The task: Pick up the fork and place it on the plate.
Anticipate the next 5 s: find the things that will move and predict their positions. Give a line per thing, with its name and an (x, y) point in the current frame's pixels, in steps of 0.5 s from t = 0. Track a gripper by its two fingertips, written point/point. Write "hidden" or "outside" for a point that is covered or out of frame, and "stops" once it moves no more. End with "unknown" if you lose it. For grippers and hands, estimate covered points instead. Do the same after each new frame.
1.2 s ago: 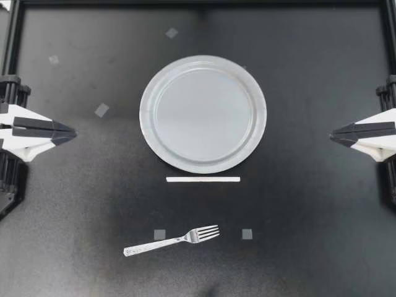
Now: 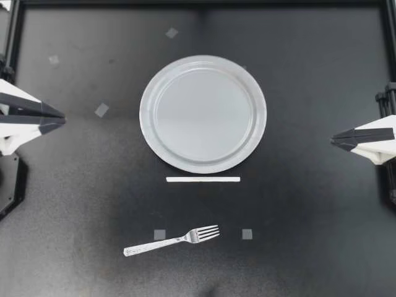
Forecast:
silver fork: (173, 241) (173, 241) (173, 241) (173, 241) (173, 241) (173, 241) (175, 243) (205, 227) (227, 166) (237, 143) (236, 136)
robot's left gripper: (59, 109)/(56, 131) (75, 98)/(72, 130) (143, 161)/(141, 186) (168, 215)/(169, 237) (170, 228)/(172, 250) (170, 232)/(172, 253) (171, 235)/(172, 250) (190, 238)/(190, 240) (220, 165)/(219, 169) (236, 133)/(236, 138) (227, 136)/(227, 140)
robot's right gripper: (339, 137)/(339, 137) (338, 137)/(338, 137) (332, 140)/(332, 140) (331, 142)/(331, 142) (330, 143)/(330, 143) (330, 143)/(330, 143) (330, 144)/(330, 144) (331, 142)/(331, 142) (303, 159)/(299, 109) (227, 174)/(224, 127) (220, 170)/(218, 138)

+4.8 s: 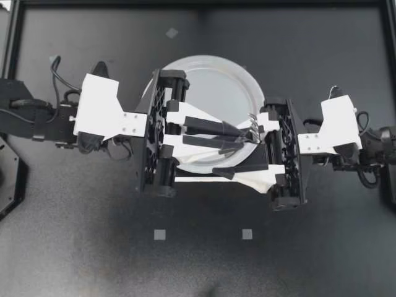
silver fork: (243, 138) (226, 134) (229, 134) (245, 133) (278, 124) (290, 130) (282, 142) (277, 150) (275, 152) stops
robot's left gripper: (234, 136)/(234, 140) (217, 135)/(217, 140) (219, 137)/(219, 141) (221, 111)/(214, 173) (179, 124)/(172, 180) (180, 127)/(174, 181) (181, 129)/(174, 183) (180, 130)/(173, 183) (177, 133)/(170, 185) (178, 126)/(172, 180) (111, 99)/(115, 151)
robot's right gripper: (220, 173)/(218, 133) (220, 166)/(218, 141) (220, 161)/(220, 151) (230, 158)/(229, 148) (316, 145)/(316, 137) (336, 159)/(339, 153) (321, 168)/(324, 162) (318, 174)/(321, 169) (308, 183)/(322, 162) (238, 160)/(241, 129) (313, 164)/(312, 130)

